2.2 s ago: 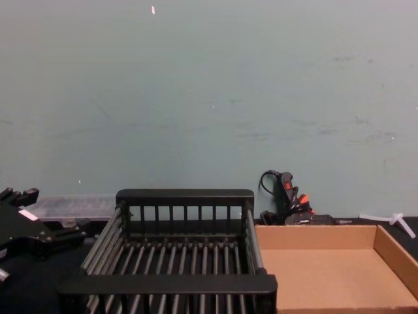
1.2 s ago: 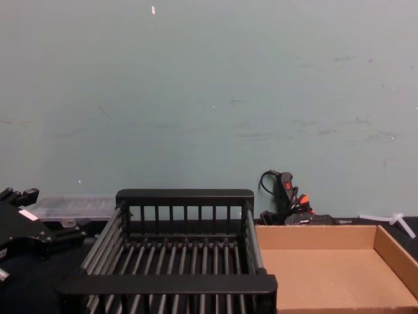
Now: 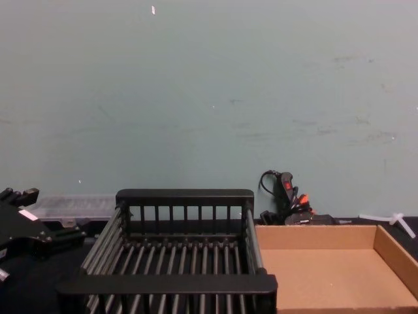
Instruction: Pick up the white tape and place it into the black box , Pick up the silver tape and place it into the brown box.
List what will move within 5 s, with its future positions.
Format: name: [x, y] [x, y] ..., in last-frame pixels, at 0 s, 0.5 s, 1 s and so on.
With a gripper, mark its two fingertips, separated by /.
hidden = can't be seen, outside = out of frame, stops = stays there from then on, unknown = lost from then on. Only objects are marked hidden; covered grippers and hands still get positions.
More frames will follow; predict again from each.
silver tape roll: hidden hidden [392, 284] [377, 245] [360, 267] [358, 278] [358, 284] stops
right gripper: outside outside [399, 266]/[410, 260] [384, 229]/[395, 223] [366, 251]/[378, 247] [360, 257]/[378, 250] [354, 259]/[383, 249] [346, 260]/[391, 247] [343, 263]/[392, 247] [335, 284]/[384, 263] [328, 306]/[377, 280]

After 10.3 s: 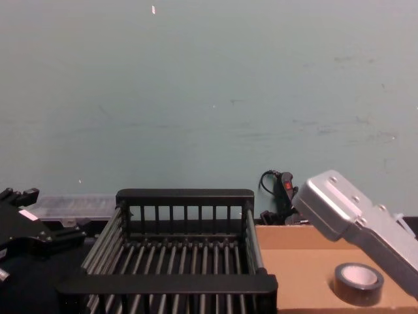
white tape roll: hidden hidden hidden [240, 297] [238, 257] [230, 222] [216, 208] [203, 223] [212, 244] [213, 253] [211, 257]
right gripper: outside outside outside [262, 289]/[267, 285] [257, 229]/[261, 223] [249, 199]/[254, 193] [233, 186]/[239, 180] [219, 201]/[225, 195] [215, 206]/[229, 193] [218, 205]/[243, 182] [221, 202]/[259, 171]

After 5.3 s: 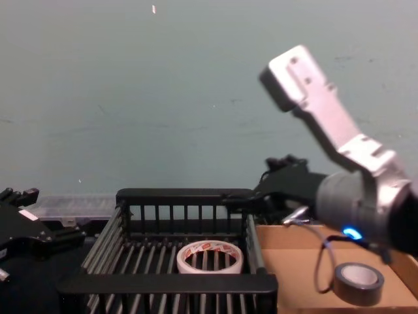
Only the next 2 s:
right gripper: [223, 201]/[269, 164] [289, 221]/[336, 189] [355, 241]/[404, 214] [367, 244]/[417, 218] [367, 243]/[417, 217]

